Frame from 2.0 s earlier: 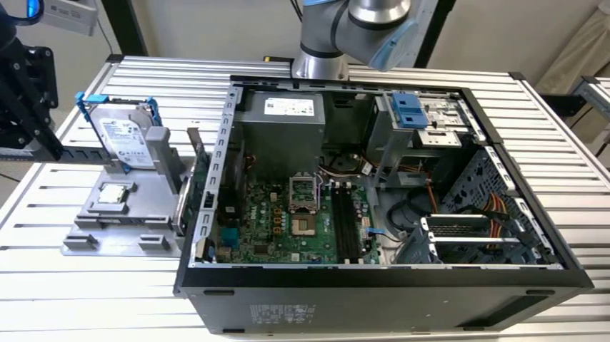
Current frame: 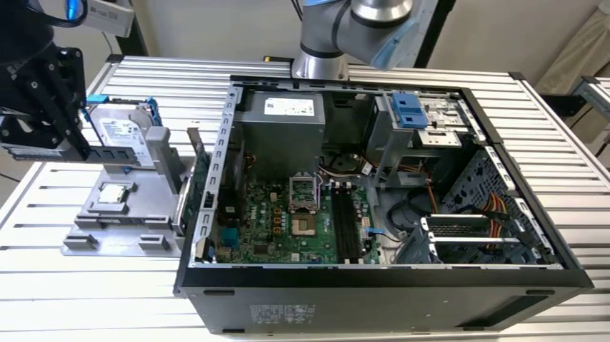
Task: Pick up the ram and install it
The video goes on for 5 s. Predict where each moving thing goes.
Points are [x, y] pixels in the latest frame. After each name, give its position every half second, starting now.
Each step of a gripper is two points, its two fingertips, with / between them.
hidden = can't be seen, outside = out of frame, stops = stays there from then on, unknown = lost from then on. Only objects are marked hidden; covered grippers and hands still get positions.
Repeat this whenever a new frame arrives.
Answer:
RAM stick: [73, 154] [88, 154] [102, 154] [116, 154] [124, 153] [135, 153] [145, 153] [155, 153] [164, 153] [173, 153] [182, 153]
gripper: [82, 155]/[82, 155] [93, 155]/[93, 155] [115, 155]/[115, 155] [125, 155]/[125, 155] [135, 155]/[135, 155] [145, 155]/[145, 155] [155, 155]/[155, 155] [166, 155]/[166, 155] [176, 155]/[176, 155] [185, 155]/[185, 155] [194, 155]/[194, 155]

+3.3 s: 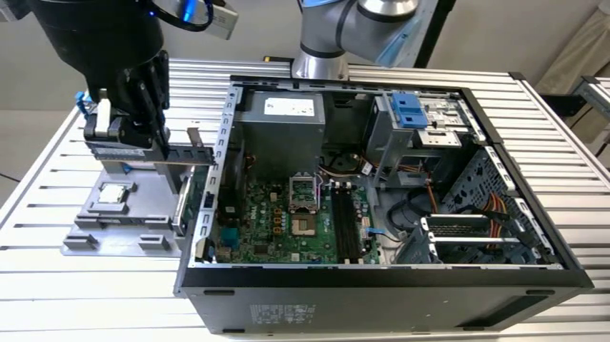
RAM stick: [152, 153] [160, 153] [169, 153] [178, 153] [186, 153] [194, 153] [204, 153] [213, 153] [222, 153] [231, 153] [240, 153]
gripper: [162, 155]/[162, 155] [172, 155]/[172, 155] [181, 155]/[181, 155] [190, 155]/[190, 155] [198, 155]/[198, 155] [207, 155]/[207, 155] [215, 155]/[215, 155] [223, 155]/[223, 155] [232, 155]/[232, 155] [240, 155]/[240, 155] [249, 155]/[249, 155]

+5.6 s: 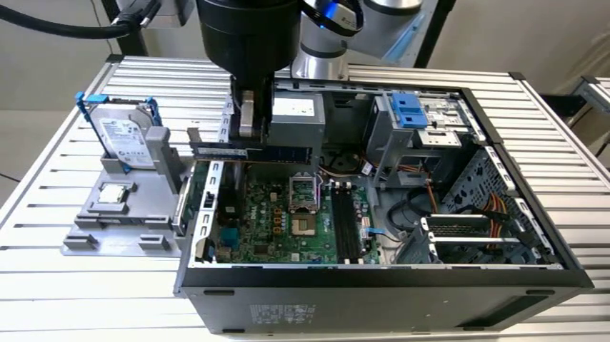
RAM stick: [252, 153] [259, 153] [267, 153] [275, 153] [283, 152] [290, 152] [298, 152] [305, 152] [312, 152] [319, 152] [325, 152]
gripper: [260, 155]/[260, 155] [268, 155]/[268, 155] [277, 155]/[277, 155] [285, 155]/[285, 155] [293, 155]/[293, 155] [299, 155]/[299, 155] [306, 155]/[306, 155] [313, 155]/[313, 155] [319, 154]/[319, 154] [326, 154]/[326, 154] [333, 154]/[333, 154]

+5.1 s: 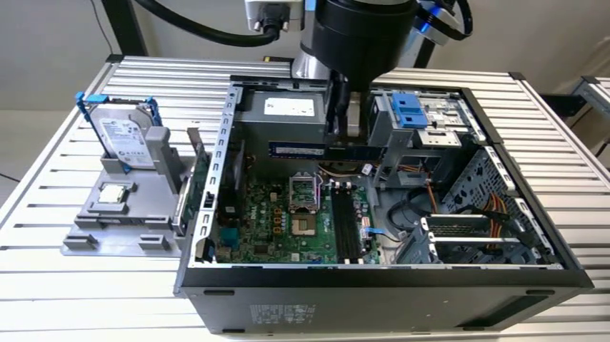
RAM stick: [326, 152] [333, 152] [341, 152] [349, 152] [357, 152] [362, 152] [366, 152] [369, 152] [369, 152] [369, 150] [368, 147]
gripper: [334, 154]/[334, 154] [340, 154]/[340, 154] [348, 154]/[348, 154] [355, 154]/[355, 154] [363, 154]/[363, 154] [368, 154]/[368, 154] [373, 154]/[373, 154] stops

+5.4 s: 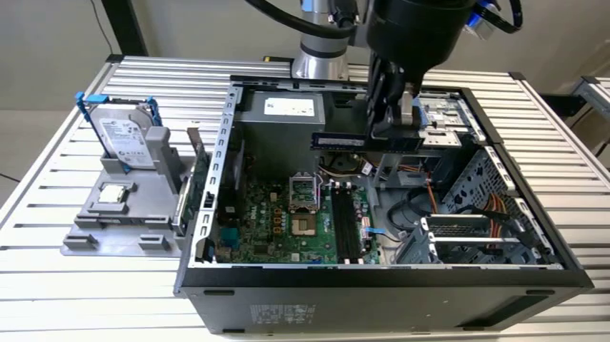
RAM stick: [367, 143] [365, 136] [364, 131] [363, 126] [362, 121] [364, 120] [366, 119] stops
gripper: [372, 145]/[372, 145] [370, 137]/[370, 137] [368, 133]/[368, 133] [367, 128]/[367, 128] [366, 124]/[366, 124] [368, 122]/[368, 122] [371, 121]/[371, 121] stops

